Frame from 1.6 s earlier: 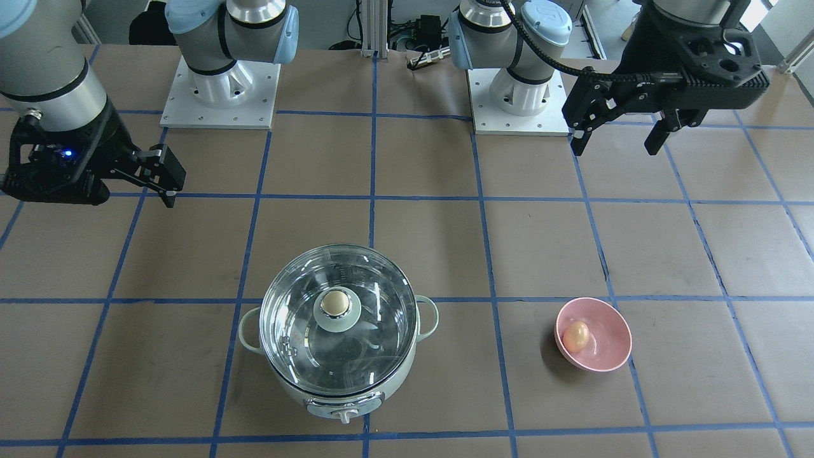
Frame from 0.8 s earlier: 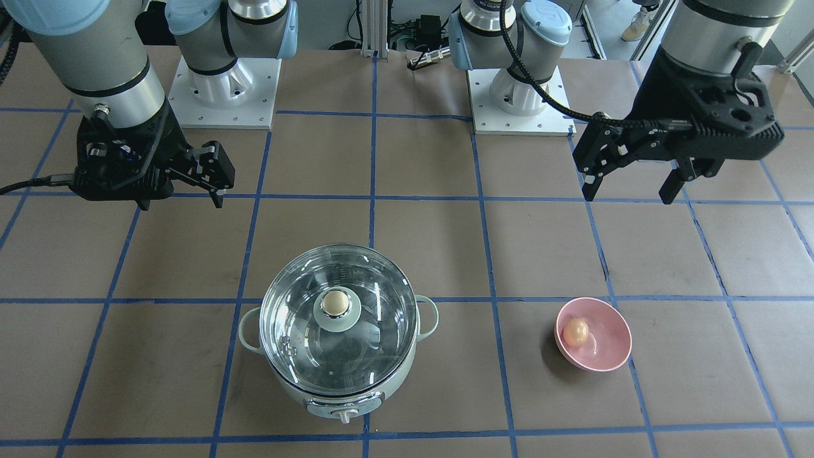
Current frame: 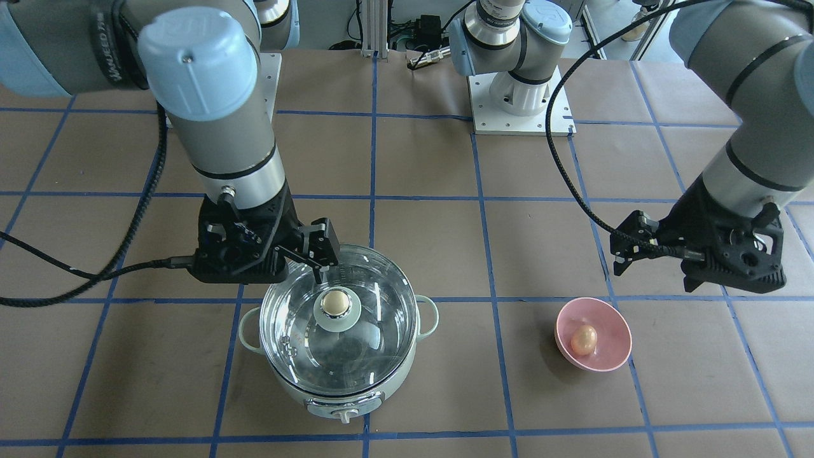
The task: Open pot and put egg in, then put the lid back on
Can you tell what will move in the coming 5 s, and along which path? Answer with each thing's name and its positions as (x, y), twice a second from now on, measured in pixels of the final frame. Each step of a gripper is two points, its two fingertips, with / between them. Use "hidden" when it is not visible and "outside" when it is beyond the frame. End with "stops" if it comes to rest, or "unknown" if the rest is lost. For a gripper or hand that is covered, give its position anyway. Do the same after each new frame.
glass pot lid with knob: (338, 318) (338, 318) (338, 318) (336, 315) (332, 310) (277, 289) (198, 279) (137, 272) stops
brown egg: (584, 341) (584, 341) (584, 341) (584, 341) (584, 341) (583, 341) (581, 342) (581, 339) (586, 326) (591, 312) (529, 299)
robot's left gripper: (681, 301)/(618, 285) (672, 332)/(613, 312) (651, 329)/(599, 321) (631, 334)/(587, 331) (619, 334)/(578, 334) (603, 333)/(565, 335) (601, 338)/(564, 340) (597, 340)/(565, 342) (594, 340)/(573, 342) (602, 318)/(580, 321) (554, 283)/(528, 286)
robot's right gripper: (335, 297)/(270, 295) (358, 319)/(298, 316) (360, 317)/(302, 315) (361, 314)/(319, 312) (352, 308)/(320, 308) (286, 276)/(249, 279) (182, 257)/(140, 262) (150, 256)/(108, 262) stops

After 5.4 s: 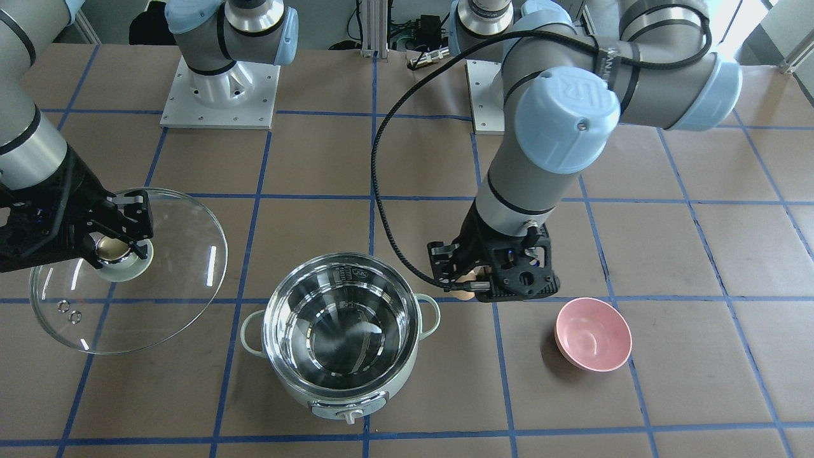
brown egg: (466, 289) (395, 311) (357, 324) (352, 327) (348, 330) (348, 334) stops
robot's left gripper: (476, 285)/(447, 287) (400, 307)/(371, 308) (359, 322)/(330, 323) (357, 331)/(329, 332) (359, 336)/(332, 338) (358, 340)/(332, 342) (360, 339)/(335, 340) (359, 338)/(334, 340) (365, 336)/(327, 339) (370, 332)/(320, 331) (415, 285)/(354, 281)

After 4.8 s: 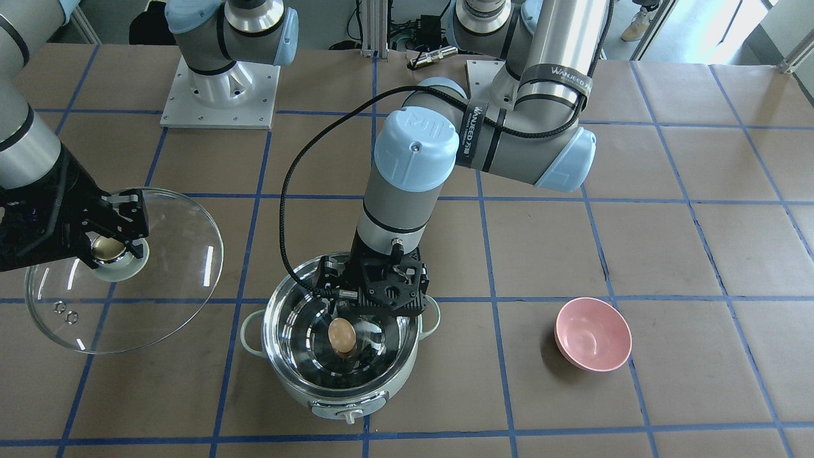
glass pot lid with knob: (125, 270) (155, 272) (186, 275) (305, 305) (339, 315) (344, 317) stops
robot's left gripper: (388, 316)/(330, 313) (478, 243)/(414, 238) (589, 158)/(519, 155) (609, 153)/(539, 151) (612, 171)/(546, 171) stops
robot's right gripper: (136, 254)/(95, 263) (149, 252)/(108, 260) (250, 265)/(212, 272) (344, 294)/(310, 299) (359, 305)/(326, 310) (362, 308)/(329, 313) (362, 310)/(330, 316) (362, 311)/(330, 317) stops

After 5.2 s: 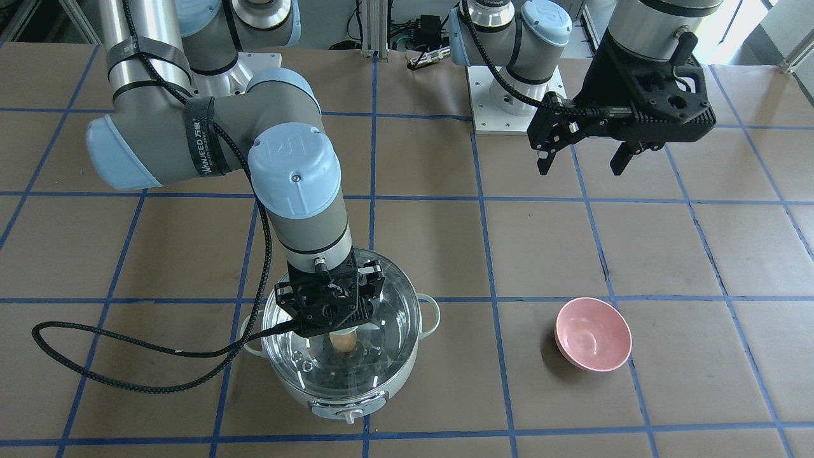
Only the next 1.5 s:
robot's right gripper: (359, 312)/(321, 321) (363, 299)/(303, 312) (280, 268)/(212, 272) (197, 226)/(127, 223)

